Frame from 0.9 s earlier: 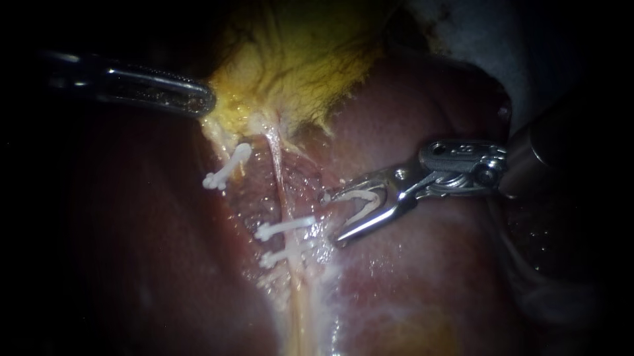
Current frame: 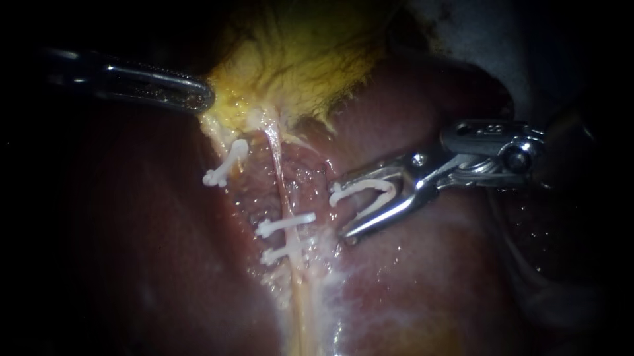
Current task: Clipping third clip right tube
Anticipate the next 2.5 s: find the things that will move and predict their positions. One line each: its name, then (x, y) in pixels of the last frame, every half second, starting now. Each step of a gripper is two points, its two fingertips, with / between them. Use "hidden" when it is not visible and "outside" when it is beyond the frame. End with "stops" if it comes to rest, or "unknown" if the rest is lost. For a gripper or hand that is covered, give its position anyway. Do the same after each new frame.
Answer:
white surgical clip: (367, 201) (332, 186) (303, 176) (287, 173) (276, 170) (268, 169)
right gripper: (333, 189)/(346, 238) (302, 176)/(309, 219) (273, 170)/(278, 205) (251, 170)/(260, 200) (239, 171)/(248, 196) (231, 176)/(239, 194)

